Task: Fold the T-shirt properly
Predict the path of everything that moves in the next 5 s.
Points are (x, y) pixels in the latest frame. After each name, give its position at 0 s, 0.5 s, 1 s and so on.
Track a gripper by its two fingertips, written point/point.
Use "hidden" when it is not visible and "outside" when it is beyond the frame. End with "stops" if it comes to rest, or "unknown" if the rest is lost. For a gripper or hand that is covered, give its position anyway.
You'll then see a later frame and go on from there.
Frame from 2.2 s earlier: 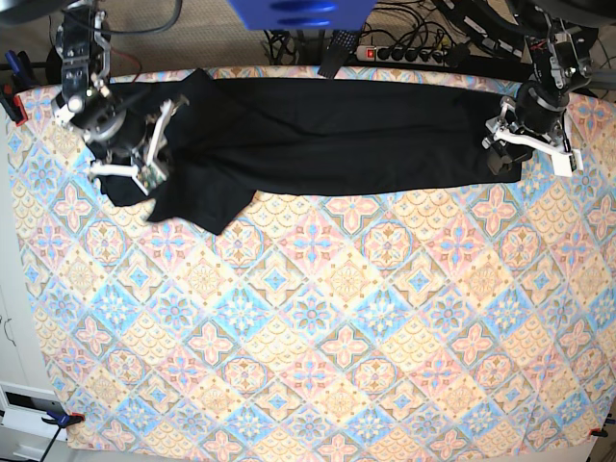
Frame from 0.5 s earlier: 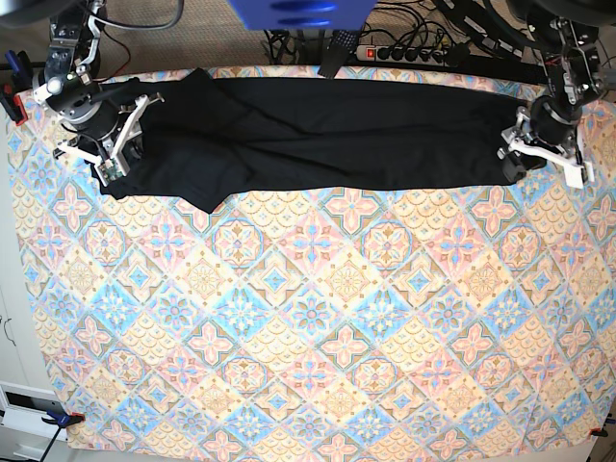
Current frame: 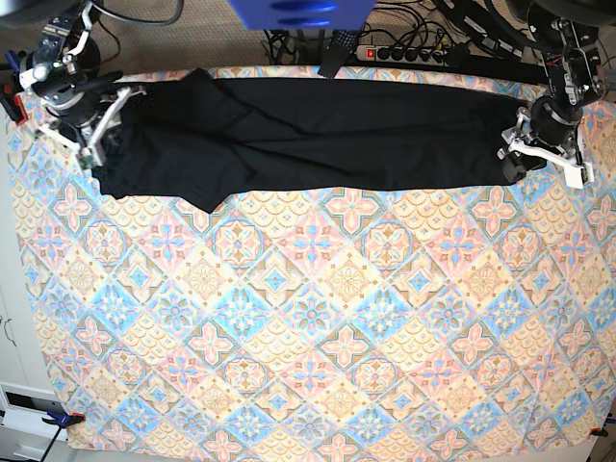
black T-shirt: (302, 136) (302, 136) (302, 136) (302, 136) (302, 136) (302, 136) (311, 139) (333, 146) (329, 146) (326, 146) (321, 145)
robot's left gripper: (522, 164)/(503, 172) (522, 161)/(502, 169) (530, 153)/(511, 162) (542, 158)/(522, 165) (534, 146)/(514, 150) (507, 137)/(485, 137) (486, 142)/(484, 142) (565, 182)/(563, 183) (509, 179)/(507, 179) (444, 166)/(441, 166) (416, 162)/(404, 162)
robot's right gripper: (112, 131)/(99, 135) (167, 194)/(158, 199) (169, 129)/(161, 135) (171, 112)/(163, 117) (170, 112)/(161, 117) (168, 116)/(159, 121) (168, 117)/(159, 122) (191, 142)/(183, 149) (169, 146)/(160, 152) (158, 155)/(148, 160) (150, 156)/(141, 160)

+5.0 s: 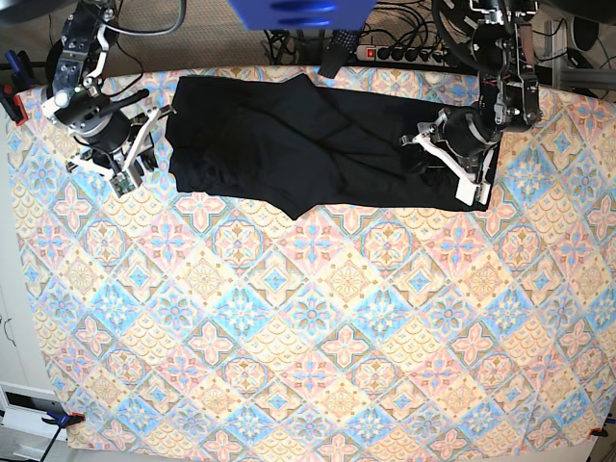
black T-shirt: (321, 145) (321, 145) (320, 145) (320, 145) (320, 145) (320, 145) (320, 145) (320, 145) (324, 143) (324, 152) (324, 160)
robot's left gripper: (416, 162)/(404, 162) (475, 177)/(447, 176) (445, 163)/(419, 161) (466, 169)/(441, 171) (485, 175)/(458, 175) (486, 174)/(458, 174) (485, 173)/(458, 173) (485, 173)/(458, 173) (486, 174)/(458, 174) (485, 175)/(458, 175) (472, 168)/(459, 169)
robot's right gripper: (150, 156)/(141, 160) (144, 151)/(134, 156) (143, 138)/(125, 147) (142, 131)/(123, 141) (158, 117)/(130, 133) (193, 121)/(163, 133) (204, 129)/(177, 137) (229, 120)/(203, 130) (215, 120)/(213, 121) (156, 175)/(154, 176) (164, 187)/(162, 188)

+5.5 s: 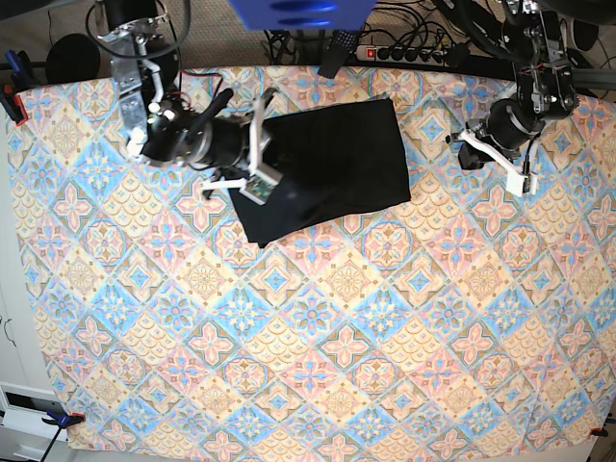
robot's left gripper: (461, 159)/(458, 159) (450, 146)/(448, 146) (444, 138)/(441, 139) (443, 139)/(441, 139) (437, 147)/(435, 147) (437, 146)/(435, 147) (437, 145)/(435, 145) (437, 145)/(435, 145) (418, 150)/(416, 150) (369, 140)/(366, 140) (339, 141)/(326, 138)
robot's right gripper: (280, 148)/(279, 150) (318, 162)/(317, 165) (347, 185)/(346, 187) (364, 148)/(362, 169) (314, 169)/(307, 189) (262, 229)/(249, 247) (260, 218)/(251, 230) (345, 175)/(343, 187) (291, 218)/(285, 229) (217, 238)/(200, 255) (240, 193)/(226, 210)

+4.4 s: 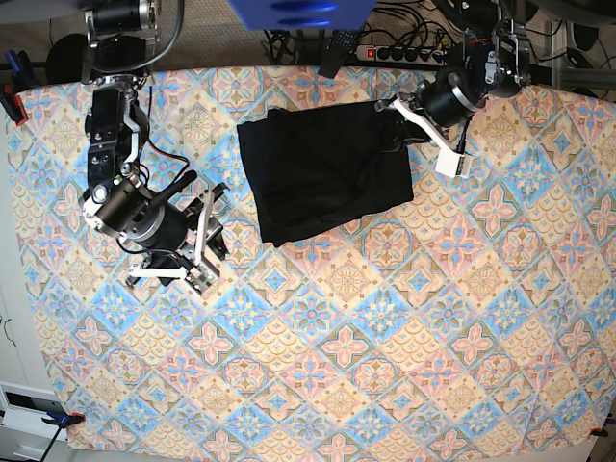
robot's left gripper: (375, 138)/(373, 138) (336, 145)/(323, 142) (345, 138)/(332, 134) (395, 144)/(381, 141) (402, 142)/(388, 140) (440, 154)/(427, 154) (453, 157)/(440, 157) (391, 149)/(377, 146) (372, 152)/(358, 149) (362, 128)/(347, 122) (364, 120)/(363, 119)
robot's right gripper: (216, 242)/(199, 258) (235, 207)/(220, 223) (251, 189)/(237, 207) (260, 180)/(245, 199) (279, 175)/(263, 195) (316, 145)/(312, 157) (338, 164)/(336, 182) (269, 215)/(261, 232) (256, 209)/(247, 225) stops

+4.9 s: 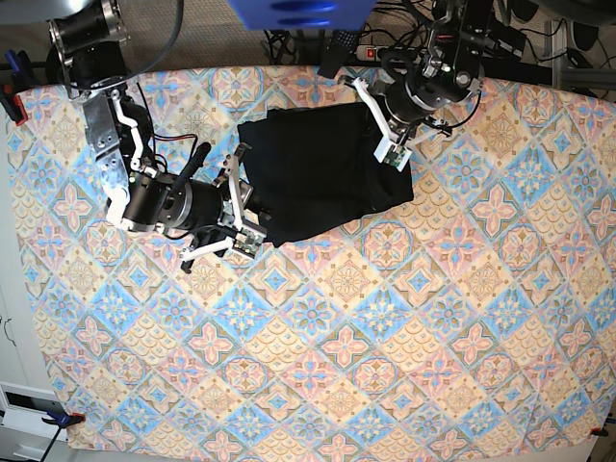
black T-shirt: (326, 168) (343, 149) (345, 145) (345, 145) (344, 145) (344, 145) (344, 146) (345, 146) (347, 148) stops
robot's left gripper: (362, 122)/(361, 122) (398, 94)/(397, 93) (414, 108)/(387, 100) (457, 168)/(432, 170) (432, 176)/(426, 189) (412, 159)/(406, 173) (389, 178)/(387, 195) (392, 212)/(391, 213) (409, 233)/(408, 233) (432, 191)/(420, 194) (439, 205)/(410, 204)
robot's right gripper: (257, 204)/(248, 221) (257, 204)/(248, 221) (257, 204)/(248, 220) (258, 203)/(249, 220) (258, 203)/(249, 219) (258, 203)/(249, 219) (259, 203)/(250, 219) (260, 203)/(251, 219) (259, 203)/(250, 220) (260, 202)/(251, 219) (268, 193)/(260, 210)

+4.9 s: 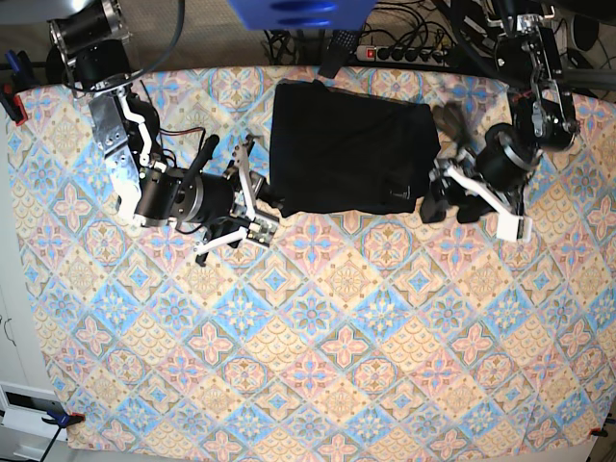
black T-shirt: (350, 151) (348, 150) (345, 148) (340, 145) (336, 142) (331, 140) (335, 151) (334, 156) (328, 160) (321, 165) (316, 168)
robot's left gripper: (455, 214)/(424, 212) (375, 190)/(371, 191) (364, 175)/(363, 175) (367, 152)/(366, 152) (358, 119)/(357, 119) (353, 114)/(351, 114) (375, 190)/(373, 189) (407, 151)/(406, 150) (406, 145)/(405, 144) (360, 207)/(359, 206) (378, 187)/(377, 187)
robot's right gripper: (266, 195)/(258, 212) (262, 201)/(253, 217) (259, 201)/(251, 218) (270, 190)/(265, 202) (267, 195)/(264, 202) (284, 171)/(282, 178) (245, 148)/(243, 155) (226, 173)/(223, 180) (250, 158)/(247, 164) (264, 133)/(261, 139) (245, 146)/(241, 153)

